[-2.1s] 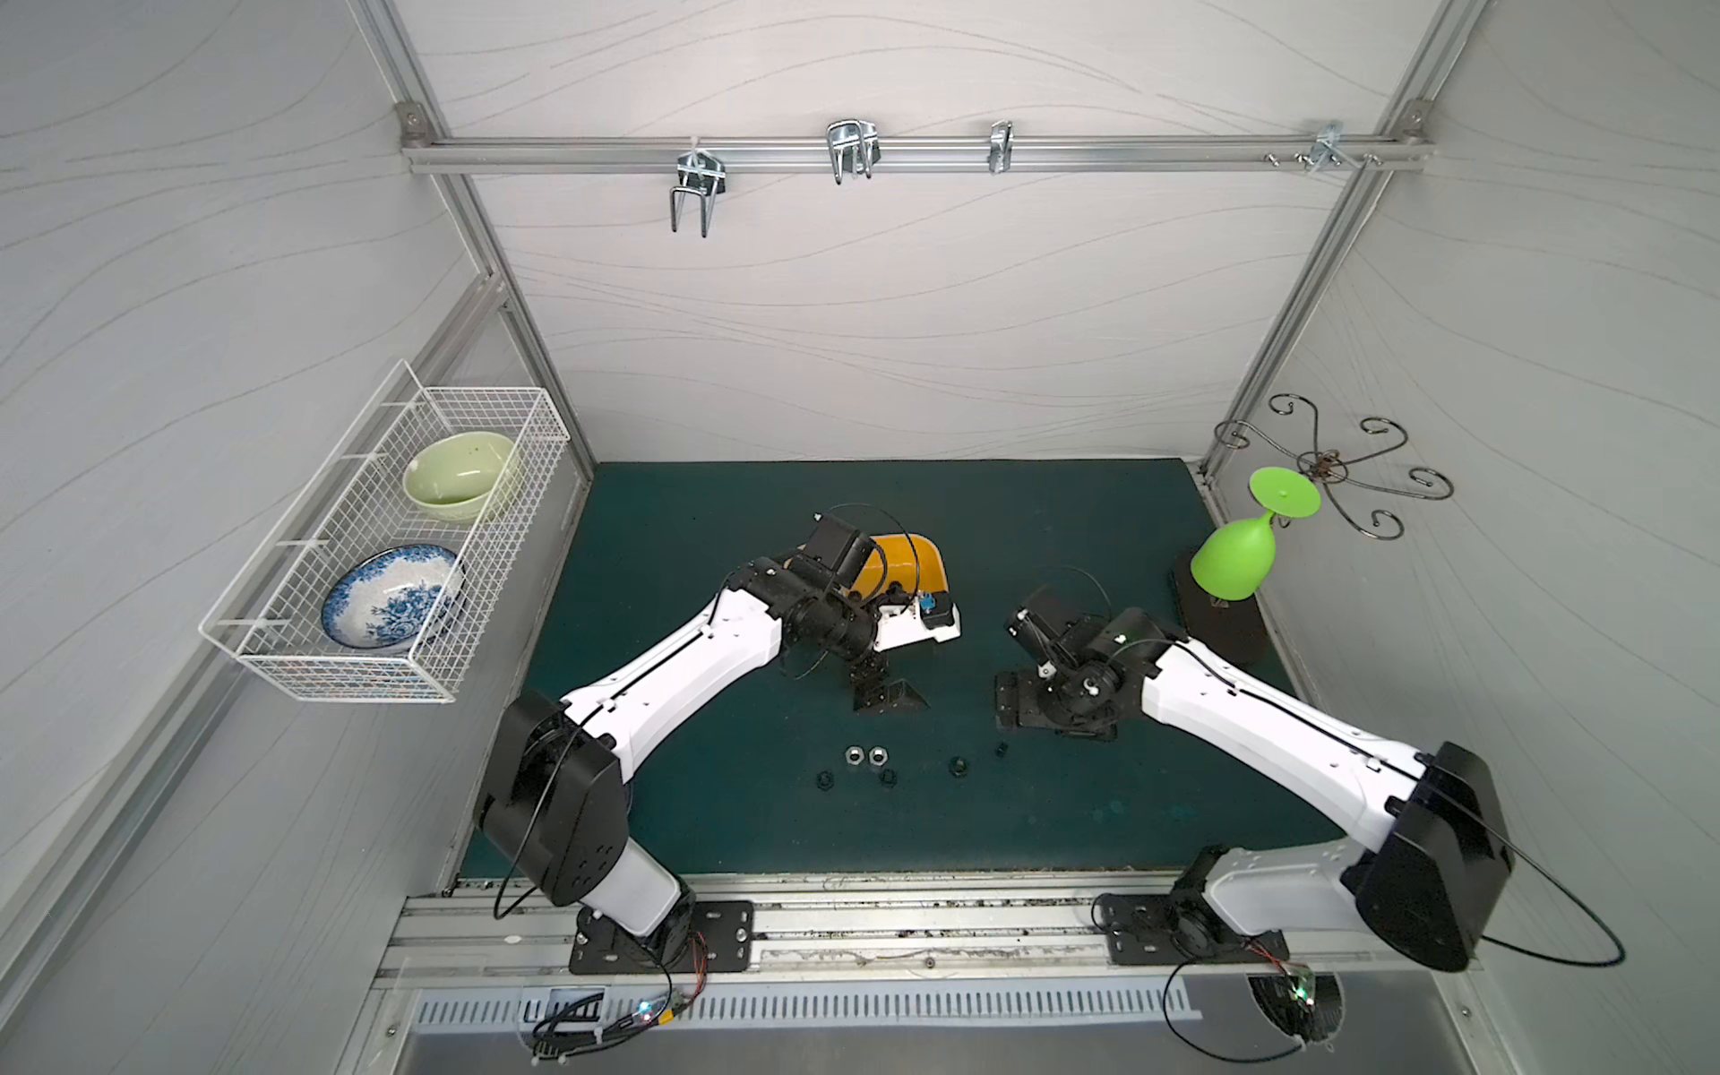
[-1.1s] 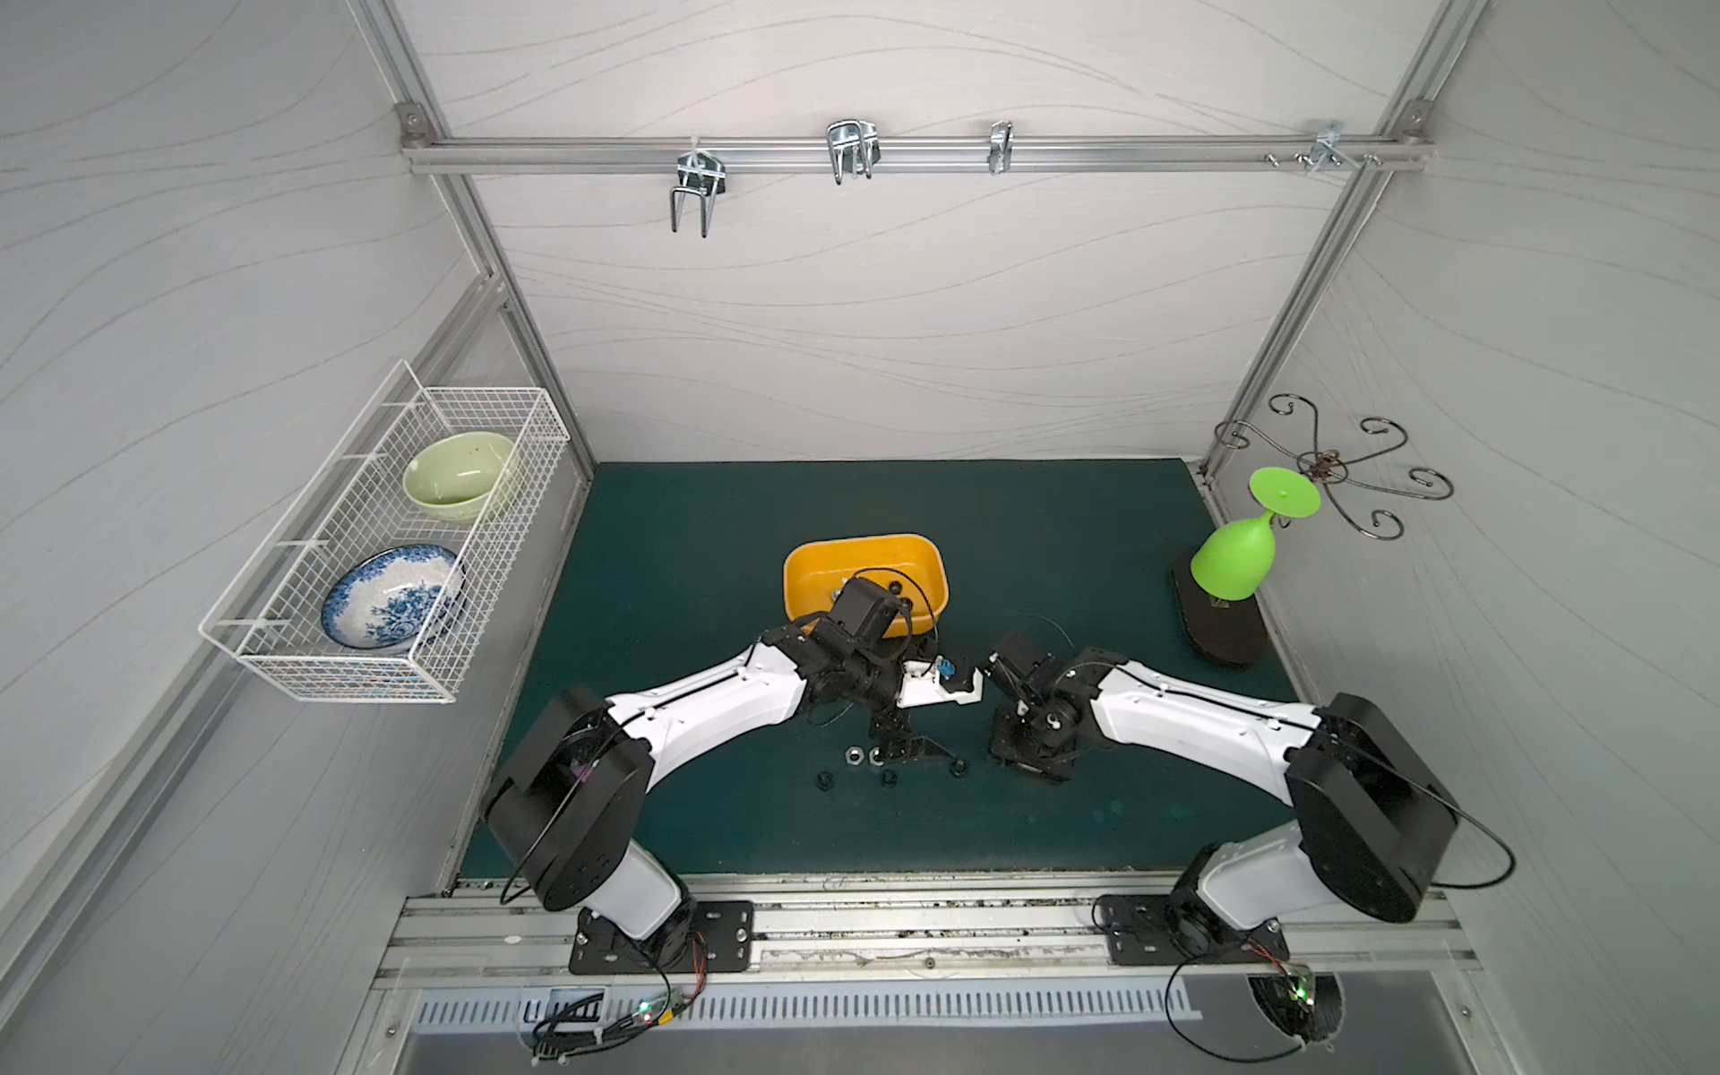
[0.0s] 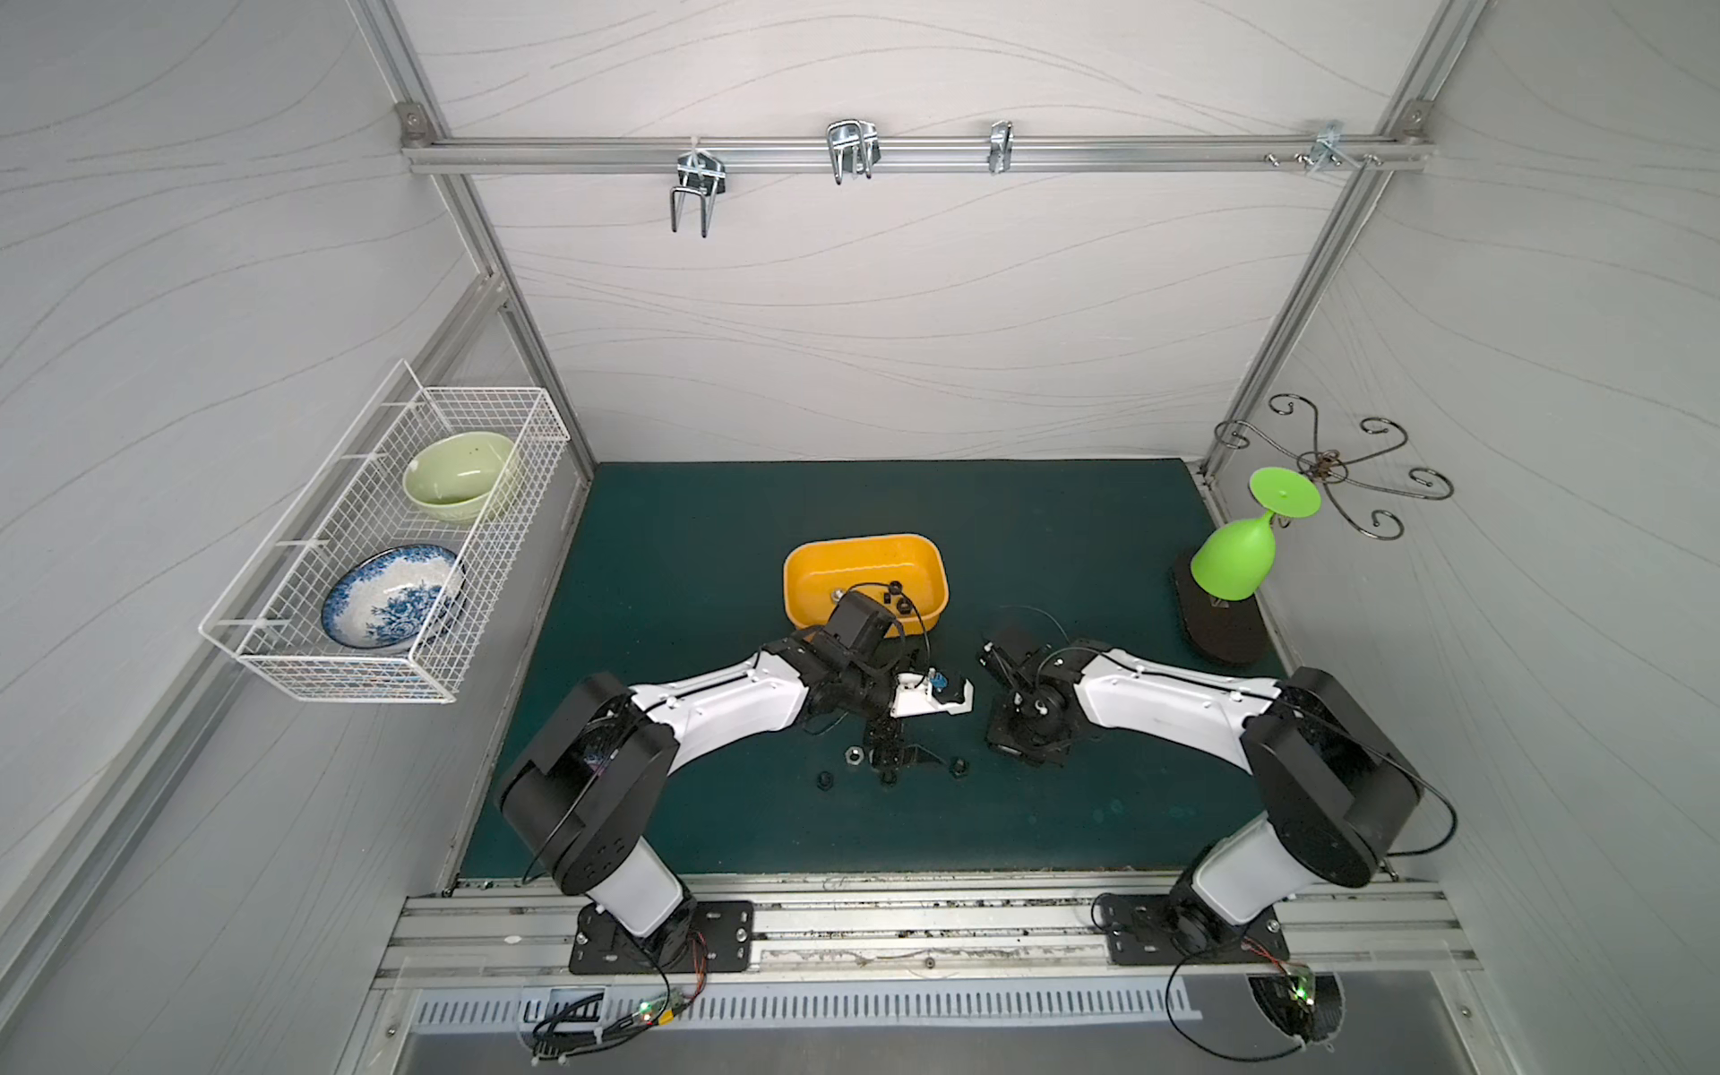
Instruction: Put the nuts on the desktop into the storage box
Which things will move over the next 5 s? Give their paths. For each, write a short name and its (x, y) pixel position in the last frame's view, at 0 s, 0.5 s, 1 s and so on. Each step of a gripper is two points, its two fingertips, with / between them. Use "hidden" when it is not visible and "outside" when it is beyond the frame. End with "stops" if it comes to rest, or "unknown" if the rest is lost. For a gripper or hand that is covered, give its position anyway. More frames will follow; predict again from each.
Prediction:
left gripper: (943, 763)/(919, 750) (921, 718)/(897, 705) (899, 674)/(874, 660) (879, 642)/(856, 629) (861, 620)/(841, 606) (857, 607)/(838, 597) (852, 602)/(836, 591) (849, 599)/(833, 589) stops
right gripper: (992, 744)/(997, 736) (989, 703)/(993, 694) (987, 662)/(988, 651) (967, 626)/(967, 615) (934, 595)/(934, 584) (914, 578)/(914, 567) (898, 578)/(898, 567) (890, 589)/(890, 578) (879, 583)/(879, 572) (876, 580)/(876, 570) (878, 574)/(876, 559)

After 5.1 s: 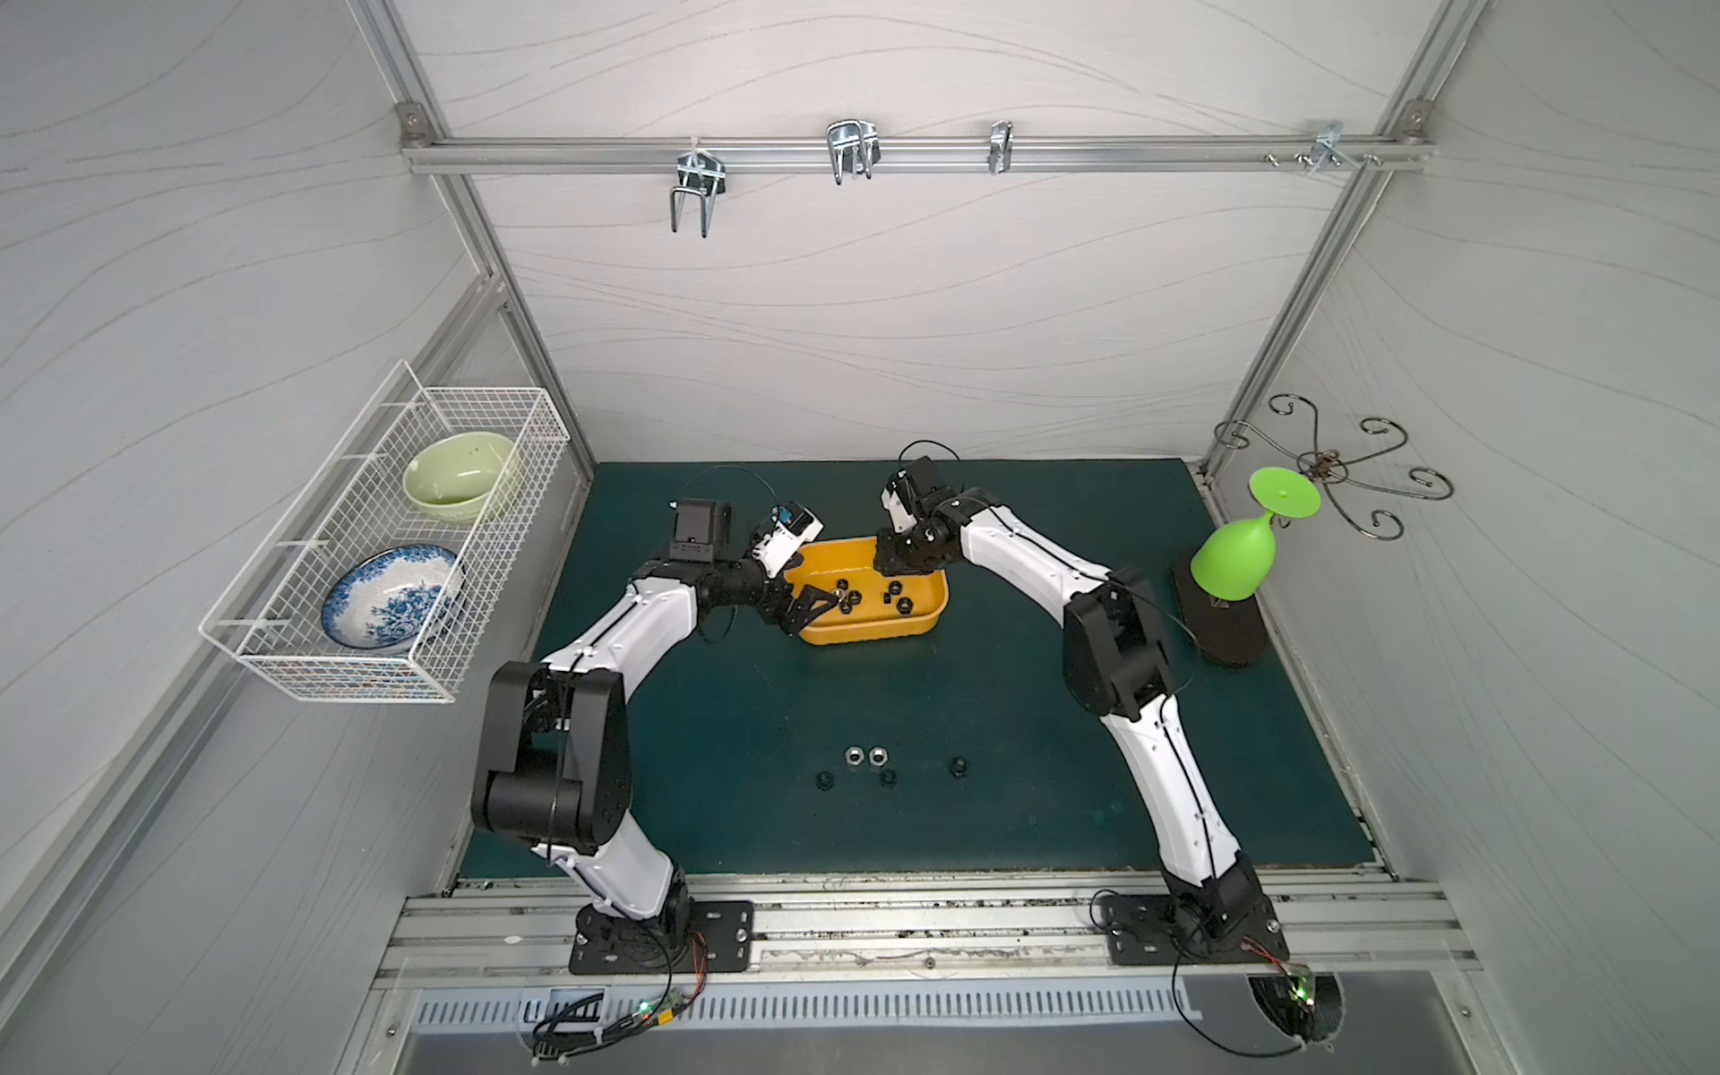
left gripper: (836, 605)/(820, 591) (825, 591)/(810, 579) (814, 576)/(800, 565) (805, 621)/(801, 608) (799, 706)/(810, 690) (813, 774)/(829, 760) (819, 794)/(844, 778) (820, 798)/(847, 784) (817, 798)/(840, 787) stops
right gripper: (879, 572)/(876, 556) (894, 590)/(885, 570) (912, 620)/(896, 595) (938, 694)/(916, 647) (969, 799)/(943, 717) (980, 841)/(947, 750) (955, 859)/(933, 766) (938, 852)/(930, 764) (923, 847)/(933, 774) (915, 848)/(931, 786) (911, 846)/(929, 793)

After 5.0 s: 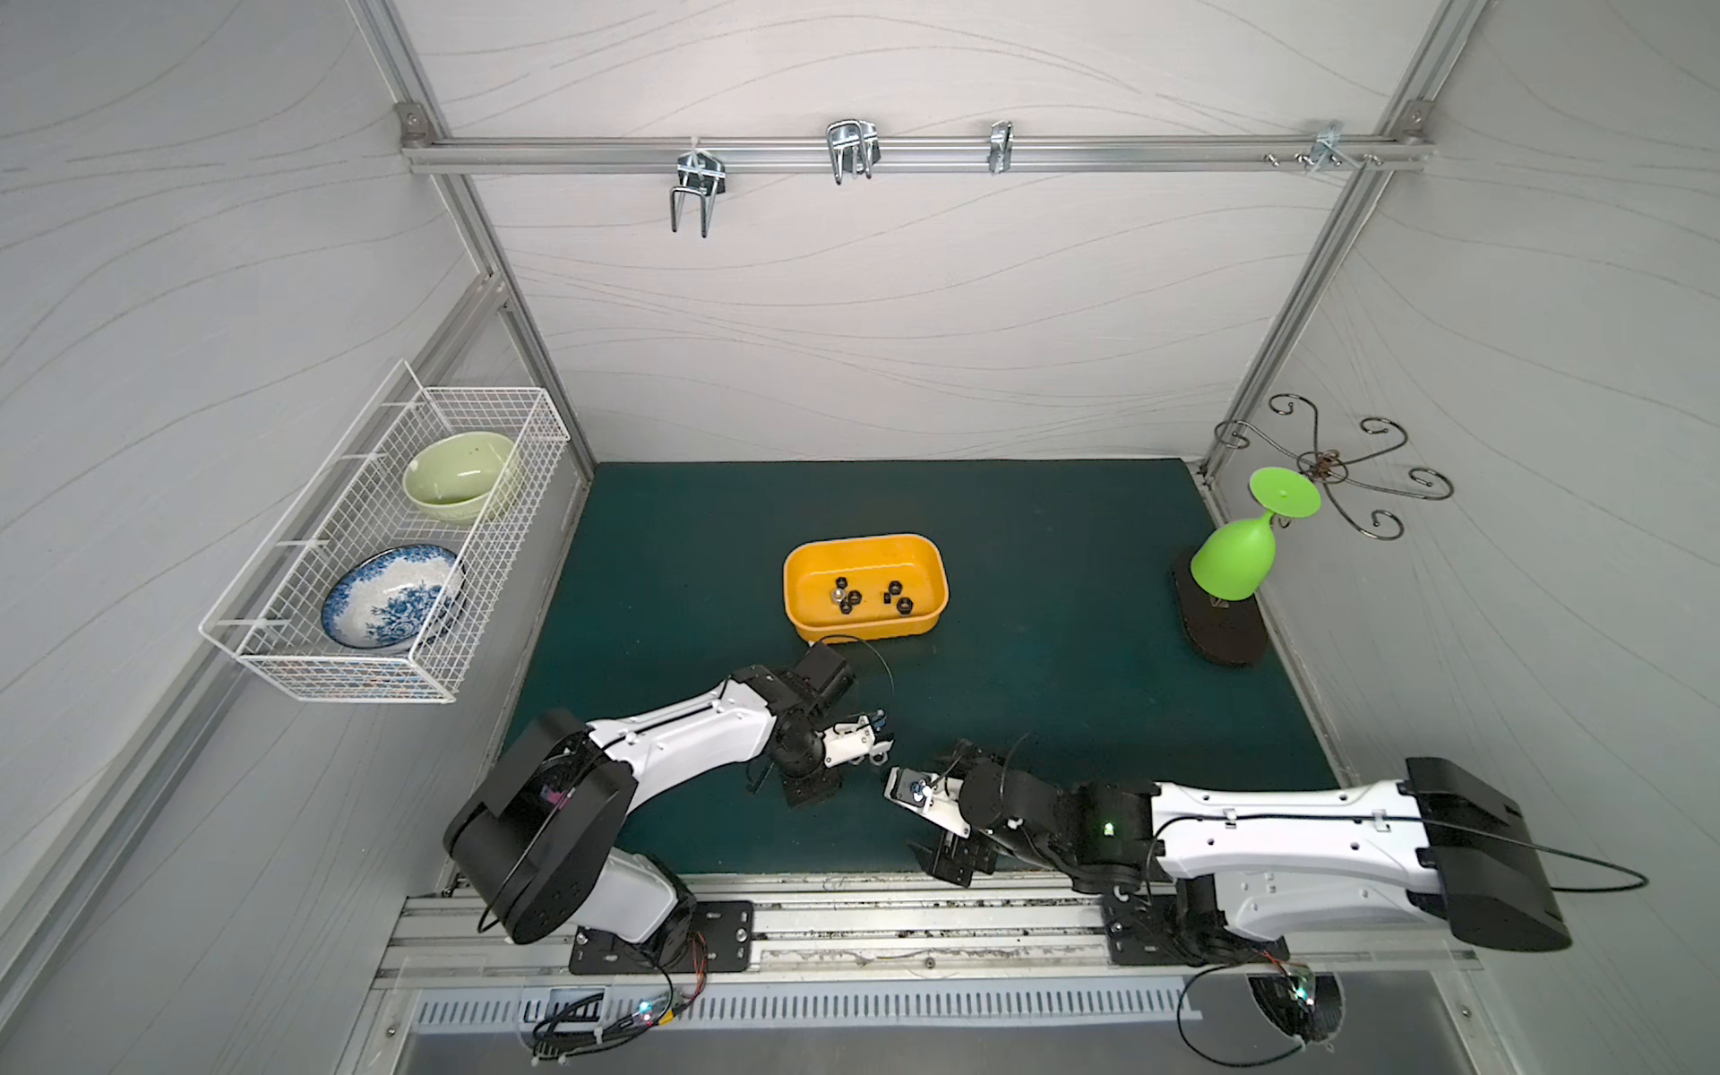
left gripper: (820, 793)/(830, 787) (820, 766)/(830, 763) (836, 666)/(847, 661) (833, 612)/(844, 607) (826, 576)/(837, 571) stops
right gripper: (911, 847)/(930, 793) (903, 838)/(924, 801) (881, 779)/(911, 809) (882, 694)/(905, 737) (869, 649)/(891, 691) (852, 641)/(874, 678) stops

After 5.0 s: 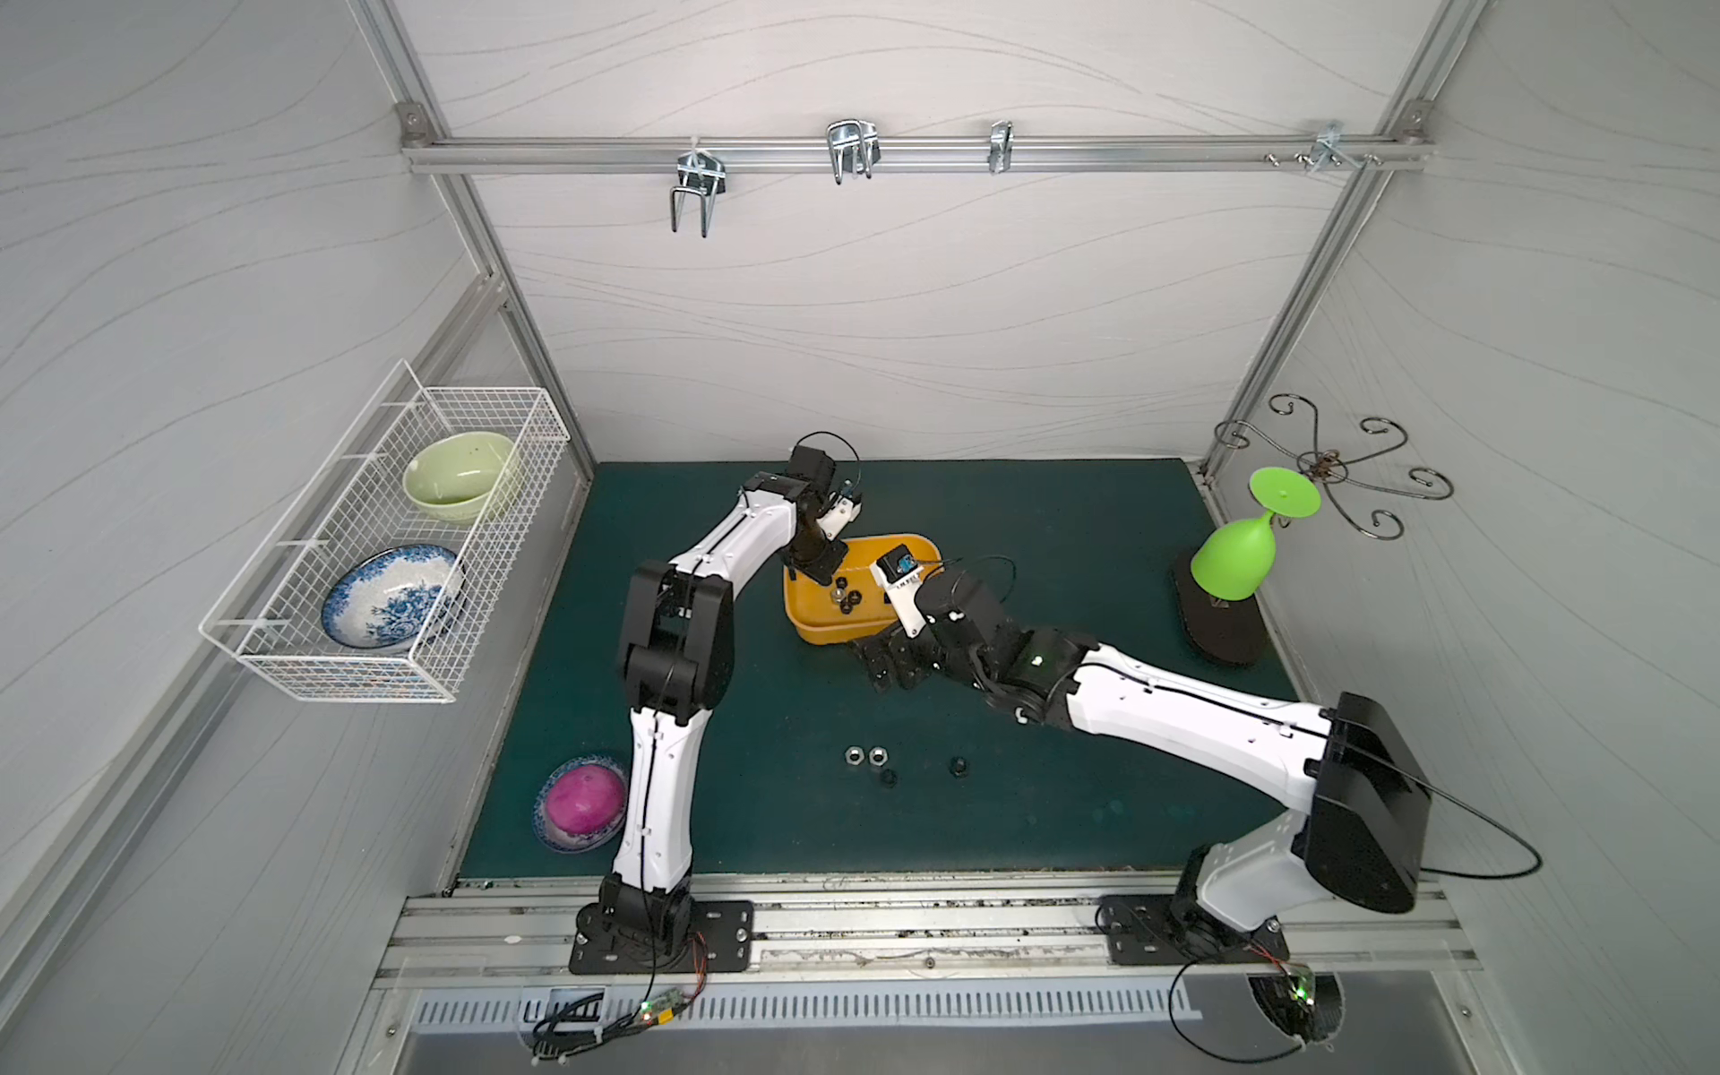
left gripper: (817, 583)/(838, 575) (806, 559)/(825, 548) (817, 605)/(833, 589) (841, 675)/(855, 656) (857, 740)/(874, 727) (854, 762)/(873, 752) (848, 770)/(867, 759) (847, 767)/(863, 758) (847, 762)/(859, 756) (850, 738)/(862, 733) (853, 690)/(867, 684)
right gripper: (855, 640)/(873, 675) (879, 650)/(906, 685) (927, 712)/(965, 752) (959, 822)/(978, 777) (962, 852)/(1004, 856) (955, 848)/(1005, 885) (947, 833)/(987, 878) (940, 828)/(977, 874) (933, 826)/(970, 872) (919, 822)/(964, 868) (902, 804)/(952, 850)

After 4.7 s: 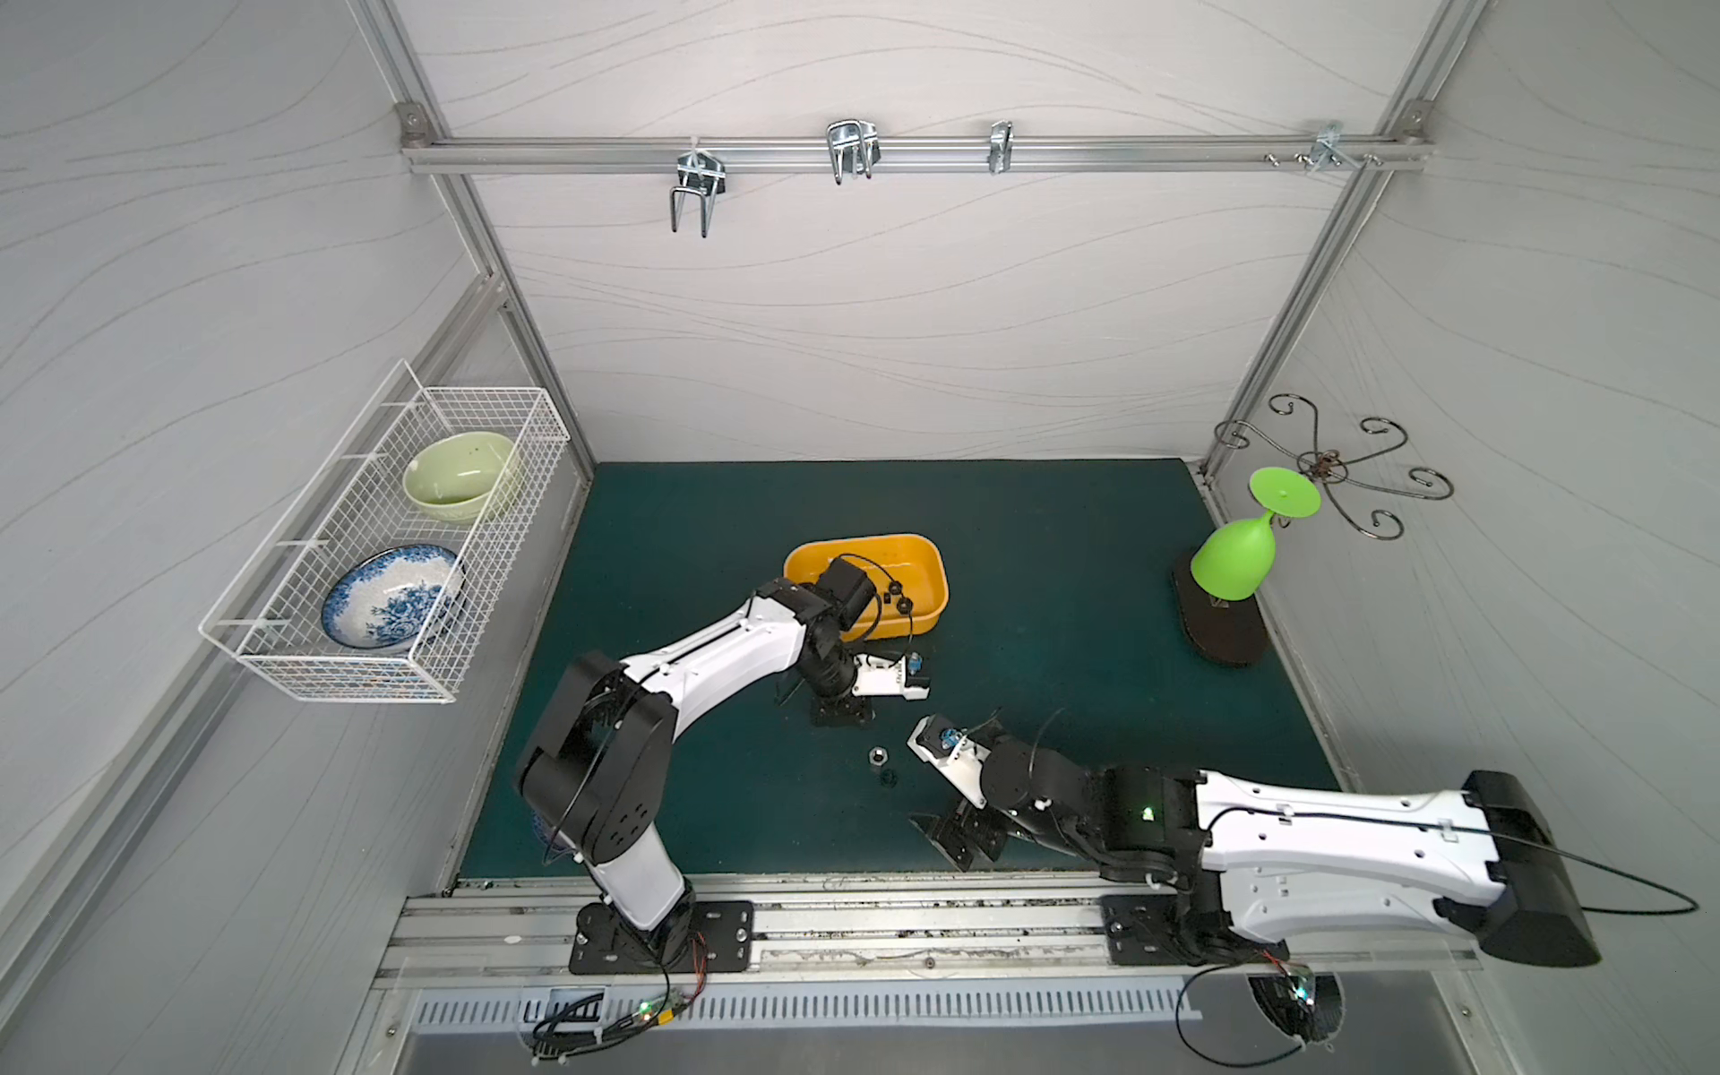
left gripper: (852, 723)/(865, 718) (854, 667)/(867, 662) (853, 619)/(866, 614) (852, 589)/(865, 584) (855, 579)/(869, 574) (859, 575)/(872, 569) (860, 579)/(873, 574) (860, 584)/(877, 577) (861, 576)/(882, 564) (863, 544)/(883, 525) (865, 626)/(886, 611)
right gripper: (911, 820)/(962, 865) (896, 793)/(945, 840) (886, 745)/(928, 800) (886, 698)/(919, 752) (880, 670)/(910, 719) (879, 661)/(909, 713) (885, 663)/(913, 715) (893, 665)/(918, 716) (900, 664)/(925, 714) (916, 660)/(945, 711) (963, 709)/(994, 755)

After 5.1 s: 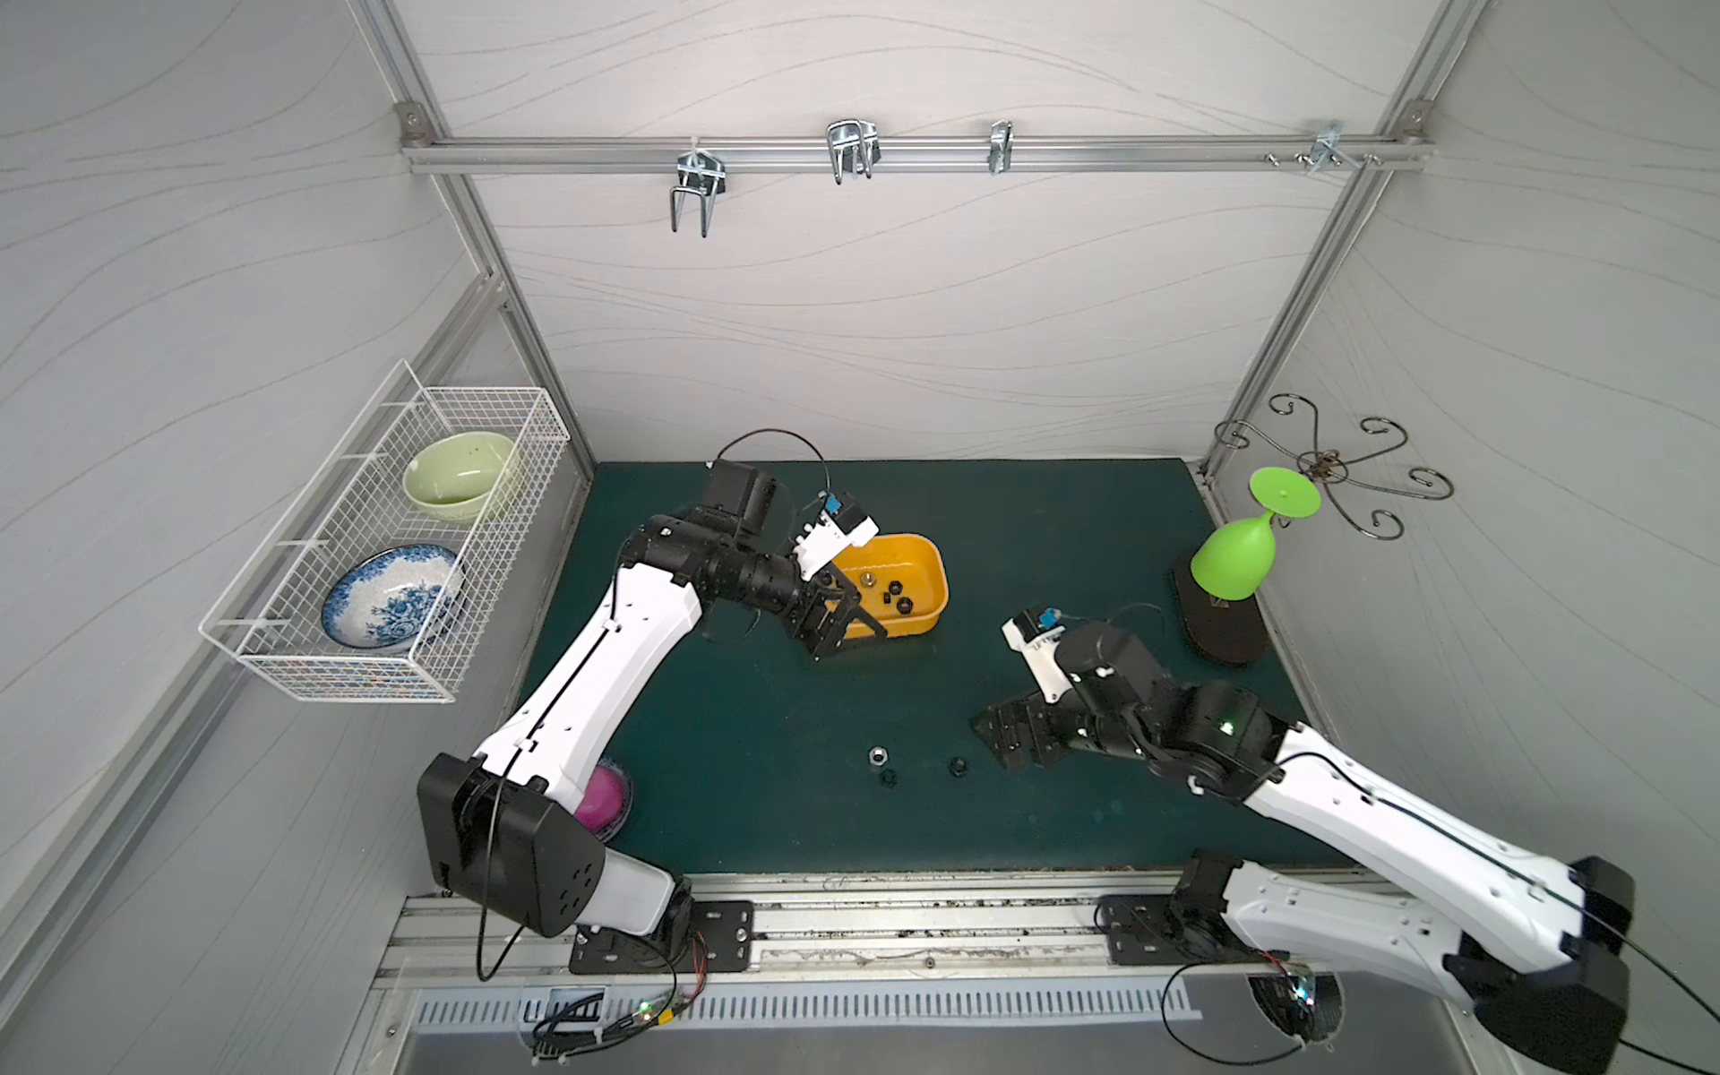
left gripper: (865, 645)/(887, 632) (865, 739)/(857, 715) (875, 758)/(866, 737) (885, 772)/(872, 754) (899, 784)/(878, 769) (895, 779)/(873, 769) (895, 779)/(873, 769) (894, 778)/(873, 767) (887, 769)/(869, 757) (877, 742)/(865, 727) (866, 701)/(859, 686)
right gripper: (970, 720)/(1002, 763) (957, 744)/(976, 782) (955, 751)/(972, 782) (952, 756)/(968, 782) (945, 761)/(958, 782) (943, 764)/(954, 782) (943, 765)/(951, 778) (939, 761)/(947, 772) (933, 751)/(941, 762) (917, 737)/(925, 748) (895, 719)/(903, 730)

